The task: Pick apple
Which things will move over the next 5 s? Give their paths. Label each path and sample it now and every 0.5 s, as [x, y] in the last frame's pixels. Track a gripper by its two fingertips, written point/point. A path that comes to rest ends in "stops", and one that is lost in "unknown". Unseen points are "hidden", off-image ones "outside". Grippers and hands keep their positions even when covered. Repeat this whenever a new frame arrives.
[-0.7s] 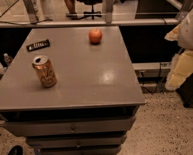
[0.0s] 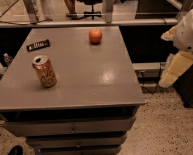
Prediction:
robot gripper: [162, 85]/[162, 37] [144, 74]/[150, 34] [126, 65]/[136, 32] [112, 59]/[126, 30] [108, 58]/[123, 30] [98, 52]/[115, 30] [91, 48]/[108, 30] [87, 45]/[104, 28] [86, 42]/[102, 26] [86, 41]/[98, 28] [87, 39]/[95, 29]

